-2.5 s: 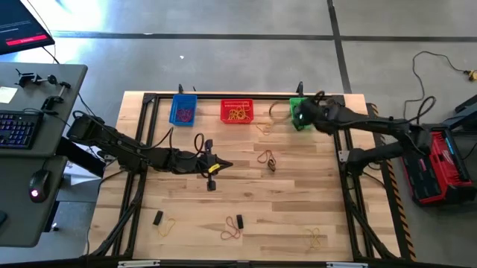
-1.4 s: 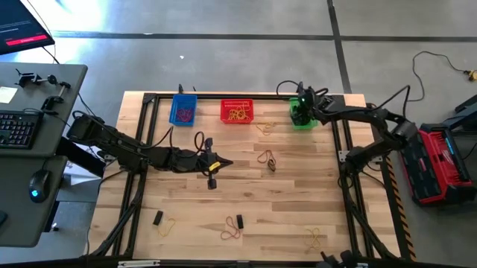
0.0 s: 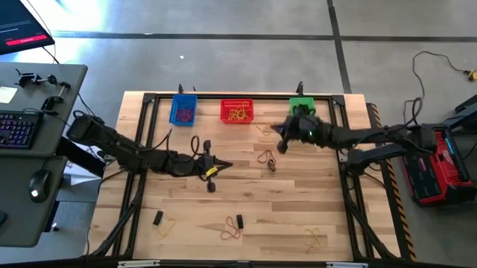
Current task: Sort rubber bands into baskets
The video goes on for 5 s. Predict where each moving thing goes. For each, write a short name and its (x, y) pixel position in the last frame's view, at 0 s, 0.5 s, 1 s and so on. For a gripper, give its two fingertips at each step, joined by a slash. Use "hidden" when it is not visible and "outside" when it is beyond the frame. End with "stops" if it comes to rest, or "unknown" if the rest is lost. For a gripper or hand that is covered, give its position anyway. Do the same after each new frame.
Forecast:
robot's left gripper: (233, 164)/(233, 164) (222, 177)/(222, 177) (203, 205)/(203, 205) (193, 218)/(193, 218) (186, 231)/(186, 231) (178, 243)/(178, 243) (170, 226)/(171, 229) (169, 219)/(171, 222) (170, 213)/(171, 217) (171, 220)/(171, 220) (169, 217)/(169, 217)
robot's right gripper: (271, 126)/(271, 126) (275, 151)/(275, 151) (276, 162)/(276, 162) (277, 163)/(277, 163) (277, 163)/(277, 163) stops

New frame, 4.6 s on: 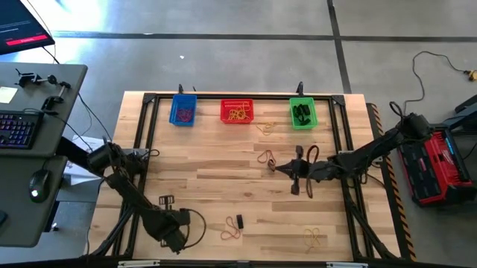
robot's left gripper: (170, 220)/(170, 220) (167, 216)/(167, 216) (171, 225)/(171, 227) (169, 218)/(169, 222) (171, 221)/(171, 221) (186, 208)/(186, 208) (209, 193)/(209, 193) (210, 199)/(210, 199) (195, 208)/(196, 213) (186, 208)/(188, 215) (187, 208)/(188, 213)
robot's right gripper: (275, 168)/(275, 168) (274, 166)/(274, 166) (275, 167)/(275, 167) (275, 167)/(275, 167) (275, 169)/(275, 169) (274, 170)/(274, 168) (272, 173)/(273, 167) (270, 177)/(270, 170) stops

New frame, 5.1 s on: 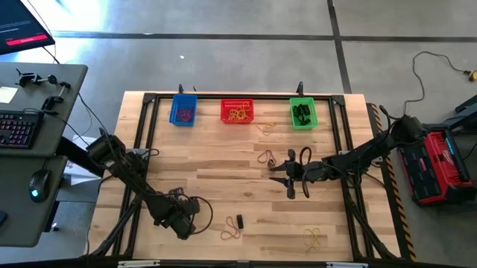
yellow rubber band: hidden hidden hidden hidden hidden (245, 173) (244, 160) (243, 134) (239, 115) stops
robot's left gripper: (187, 210)/(188, 212) (198, 200)/(198, 200) (218, 191)/(218, 191) (237, 175)/(237, 176) (242, 173)/(242, 173) (244, 174)/(244, 174) (243, 169)/(243, 170) (243, 163)/(243, 164) (227, 160)/(227, 160) (222, 159)/(222, 159) (222, 159)/(222, 159)
robot's right gripper: (269, 178)/(269, 171) (268, 177)/(268, 170) (267, 179)/(267, 172) (261, 180)/(261, 173) (247, 176)/(248, 169) (246, 173)/(246, 167) (245, 159)/(245, 159) (246, 133)/(246, 133) (241, 103)/(241, 103) (236, 99)/(236, 99) (240, 103)/(240, 103)

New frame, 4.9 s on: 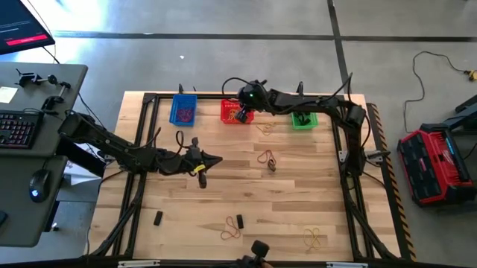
black rubber band: (240, 221) (240, 221) (240, 221) (240, 221) (240, 221) (240, 221) (240, 221) (240, 222) (241, 219) (249, 199) (258, 177)
robot's left gripper: (222, 159)/(222, 159) (222, 159)/(222, 159) (222, 159)/(222, 159) (222, 169)/(222, 169) (226, 199)/(225, 201) (236, 206)/(235, 212) (238, 213)/(237, 218) (240, 214)/(238, 219) (241, 217)/(240, 219) (249, 195)/(249, 195) (256, 173)/(256, 173)
robot's right gripper: (239, 102)/(239, 102) (240, 106)/(244, 101) (237, 108)/(238, 108) (247, 140)/(247, 140) (267, 169)/(267, 169) (269, 170)/(269, 170) (269, 170)/(269, 170) (269, 170)/(269, 170) (269, 170)/(269, 170) (267, 174)/(268, 173) (266, 180)/(267, 172)

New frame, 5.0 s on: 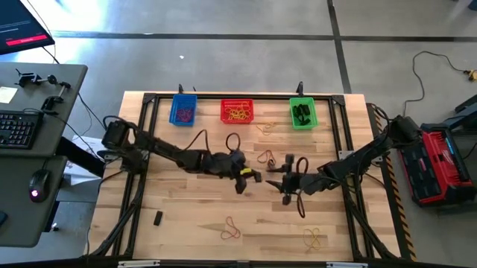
black rubber band: (258, 177) (260, 171) (261, 166) (261, 166) (261, 165) (263, 163) (265, 162) hidden hidden hidden hidden
robot's left gripper: (256, 173)/(256, 173) (261, 163)/(261, 163) (261, 163)/(261, 163) (261, 164)/(261, 164) (260, 164)/(261, 166) (260, 159)/(261, 163) (252, 162)/(253, 167) (248, 168)/(248, 173) stops
robot's right gripper: (266, 180)/(267, 172) (263, 179)/(264, 170) (261, 175)/(262, 166) (261, 168)/(261, 168) (261, 168)/(261, 168) (263, 167)/(263, 167) (271, 150)/(272, 149) (298, 114)/(298, 114) (304, 112)/(304, 112) (303, 114)/(308, 111) (277, 124)/(282, 119)

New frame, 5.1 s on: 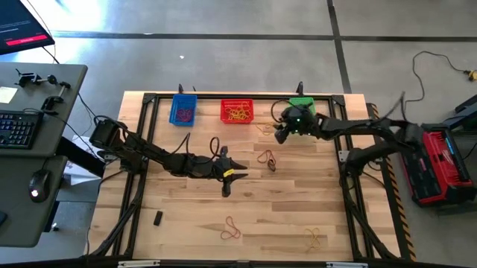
yellow rubber band: (265, 128) (265, 128) (265, 128) (265, 128) hidden (247, 114) (242, 113) stops
robot's left gripper: (247, 169)/(248, 174) (247, 169)/(247, 174) (247, 169)/(247, 174) (246, 171)/(247, 176) (246, 175)/(246, 180) (246, 174)/(246, 180) (246, 176)/(246, 182) (246, 177)/(246, 182) (246, 176)/(246, 182) (244, 181)/(244, 186) (234, 204)/(233, 210)
robot's right gripper: (274, 125)/(279, 120) (269, 126)/(274, 121) (267, 125)/(272, 121) (267, 125)/(267, 124) (260, 121)/(260, 121) (252, 105)/(252, 105) (240, 99)/(240, 99) (243, 103)/(243, 103) (242, 108)/(245, 103) (247, 115)/(247, 115) (265, 154)/(265, 154)

